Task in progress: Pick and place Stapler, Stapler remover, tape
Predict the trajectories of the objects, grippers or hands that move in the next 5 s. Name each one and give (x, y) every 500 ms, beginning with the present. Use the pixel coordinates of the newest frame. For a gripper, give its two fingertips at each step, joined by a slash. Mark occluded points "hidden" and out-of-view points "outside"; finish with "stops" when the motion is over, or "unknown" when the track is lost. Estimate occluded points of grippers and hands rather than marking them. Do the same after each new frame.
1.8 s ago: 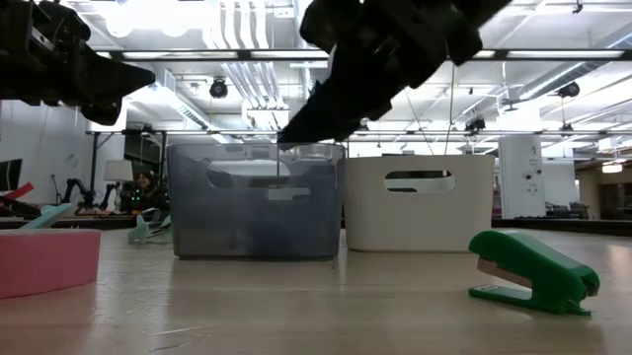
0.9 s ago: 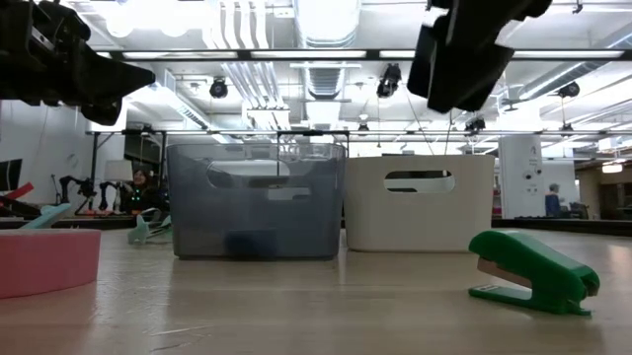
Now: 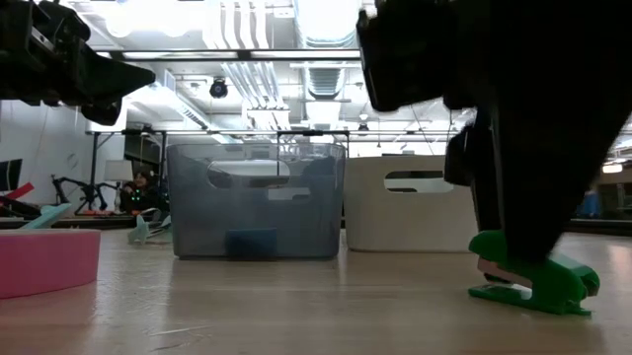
green stapler: (534, 272) (533, 271) (491, 209) (324, 61) (287, 118) (288, 191) (290, 216) (292, 237) stops
robot's right gripper: (513, 258)/(495, 275) (497, 268)/(488, 274) (455, 204)/(447, 215) (296, 47)/(300, 59) (272, 116)/(277, 121) (282, 167)/(286, 169) (286, 170)/(292, 172) (311, 156)/(317, 161) (390, 96)/(384, 86) (391, 121)/(383, 117) (388, 164)/(376, 157)

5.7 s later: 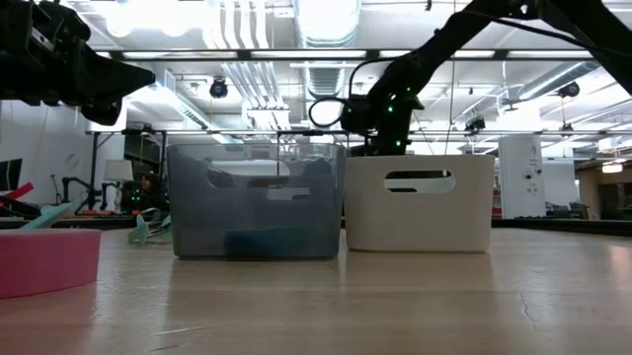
large black stapler: hidden hidden hidden (359, 122) (296, 65) (272, 153) (259, 230) stops
robot's right gripper: (387, 215)/(376, 209) (388, 219)/(380, 217) (394, 196)/(390, 194) (374, 128)/(372, 129) (321, 75)/(315, 80) (309, 146)/(301, 147) (314, 129)/(303, 132) (367, 44)/(366, 44) (460, 7)/(460, 7) (504, 50)/(504, 50) (516, 55)/(516, 55)

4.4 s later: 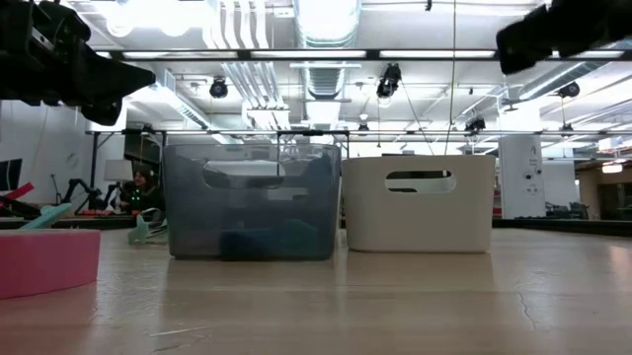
robot's left gripper: (151, 88)/(150, 86) (151, 88)/(150, 86) (151, 88)/(150, 86) (153, 64)/(152, 62) (166, 60)/(165, 56) (170, 116)/(185, 105) (170, 160)/(186, 159) (159, 188)/(175, 194) (159, 198)/(173, 207) (162, 207)/(168, 212) (168, 207)/(168, 208)
robot's right gripper: (499, 37)/(499, 37) (513, 52)/(513, 52) (519, 100)/(519, 100) (520, 112)/(520, 112) stops

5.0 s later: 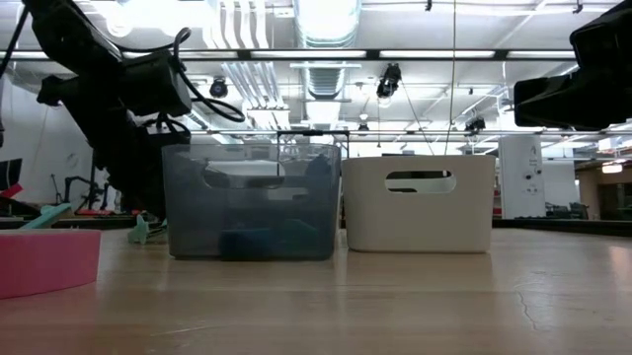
small dark staple remover: hidden hidden hidden (232, 153) (273, 163) (281, 219) hidden hidden hidden hidden hidden
robot's left gripper: (168, 207)/(168, 208) (174, 193)/(174, 193) (211, 155)/(211, 155) (236, 130)/(236, 130) (277, 139)/(277, 139) (294, 180)/(294, 180) (291, 186)/(293, 185) (289, 156)/(294, 154) (230, 119)/(233, 115) (171, 165)/(170, 166) (167, 197)/(163, 202)

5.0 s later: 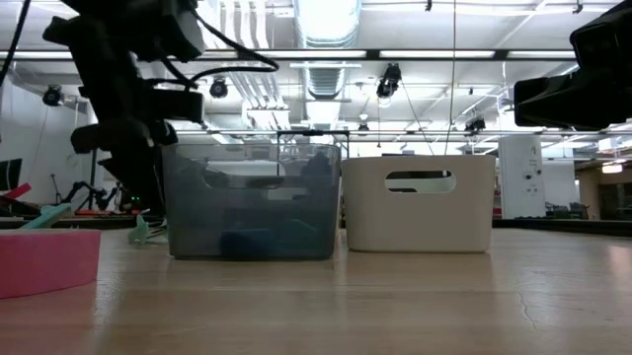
mint green staple remover: (149, 230) (148, 231) (146, 230) (141, 223) (157, 196) (233, 144) (278, 139) (290, 194) hidden hidden hidden
robot's left gripper: (167, 197)/(163, 202) (176, 208)/(171, 214) (174, 210)/(172, 213) (166, 213)/(166, 214) (176, 182)/(176, 182) (246, 117)/(246, 117) (287, 112)/(287, 112) (298, 164)/(299, 164) (303, 166)/(305, 166) (283, 121)/(291, 119) (188, 127)/(201, 118)

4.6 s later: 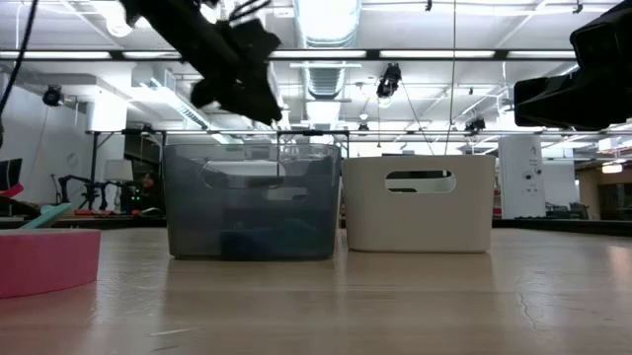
light teal stapler: (41, 228) (41, 228) (41, 228) (42, 228) (45, 228) (54, 230) (68, 233) (75, 229) (76, 229) stops
robot's left gripper: (268, 114)/(277, 111) (161, 135)/(173, 127) (61, 157)/(72, 156) (22, 178)/(36, 182) (36, 201)/(49, 205) (52, 199)/(56, 202) (73, 208)/(74, 208) (97, 173)/(95, 169) (92, 189)/(91, 186) (90, 207)/(90, 198) (102, 199)/(99, 189)

